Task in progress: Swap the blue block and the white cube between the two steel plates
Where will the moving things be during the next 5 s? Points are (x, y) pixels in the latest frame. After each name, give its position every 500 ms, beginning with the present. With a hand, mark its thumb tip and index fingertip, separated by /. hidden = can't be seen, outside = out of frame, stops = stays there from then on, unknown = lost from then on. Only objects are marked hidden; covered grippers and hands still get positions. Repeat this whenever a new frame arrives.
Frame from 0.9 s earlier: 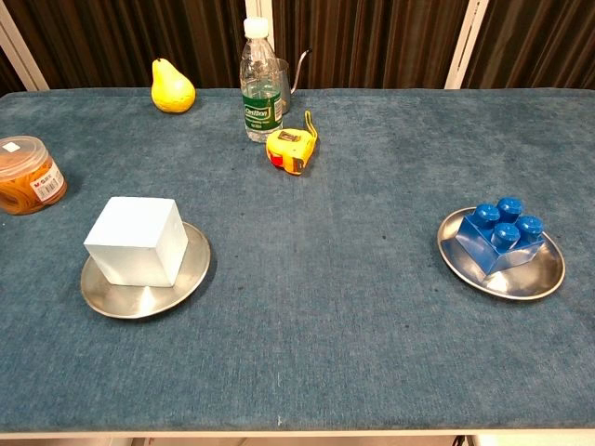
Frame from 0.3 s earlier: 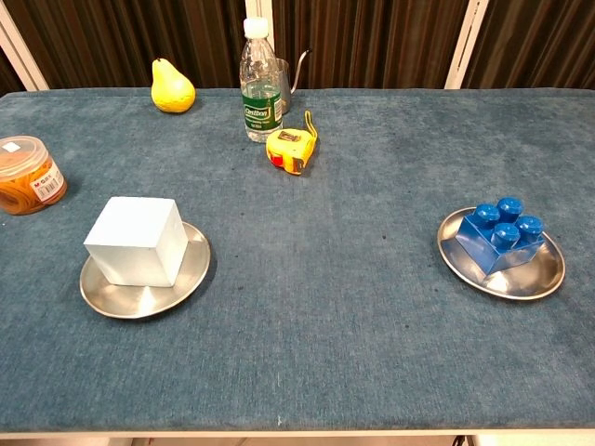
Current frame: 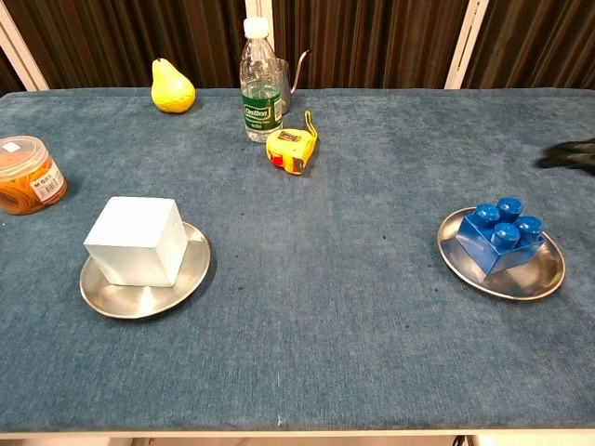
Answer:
blue toy block: (500, 238) (496, 233) (486, 199) (373, 193) (330, 201) (329, 200) (328, 200) (328, 200) (328, 200) (334, 198) (341, 196)
white cube: (138, 242) (138, 242) (138, 242) (138, 242) (138, 242) (138, 242) (138, 242) (152, 232) (245, 235) (341, 250) (364, 252)
left robot hand: outside outside outside outside outside (41, 287)/(106, 157) (95, 284)/(153, 168) (153, 263)/(193, 182) (256, 262)/(284, 194) (358, 268)/(386, 191) (393, 214)/(414, 101)
right robot hand: (593, 279)/(537, 164) (516, 263)/(473, 195) (491, 229)/(455, 173) (381, 222)/(342, 164) (342, 231)/(297, 169) outside outside outside outside outside outside

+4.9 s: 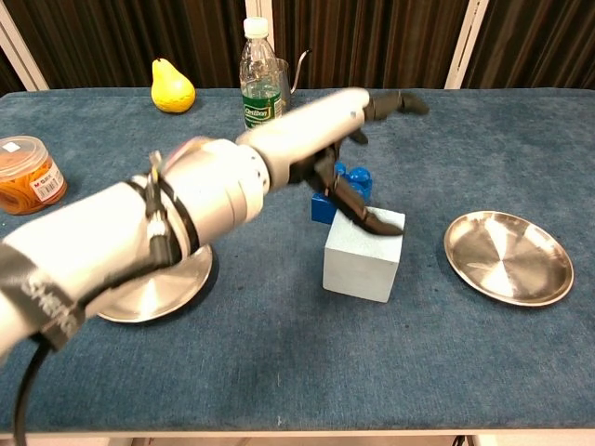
blue toy block: (341, 196) (341, 196) (341, 196) (340, 198) (251, 174) (170, 186) (134, 251) (151, 256) stops
white cube: (364, 252) (364, 252) (364, 252) (364, 252) (364, 252) (364, 252) (364, 252) (364, 252) (364, 252) (385, 233) (478, 202)
left robot hand: (401, 231)/(426, 111) (363, 143)/(366, 61) (338, 210)/(371, 129) (330, 214)/(344, 170) (236, 194)/(253, 137) (150, 209)/(172, 145) (106, 273)/(139, 206) (53, 257)/(99, 139) outside outside outside
right robot hand: outside outside outside outside outside outside outside (512, 274)/(444, 144) (408, 295)/(357, 177) (361, 277)/(334, 206) (454, 236)/(425, 177)

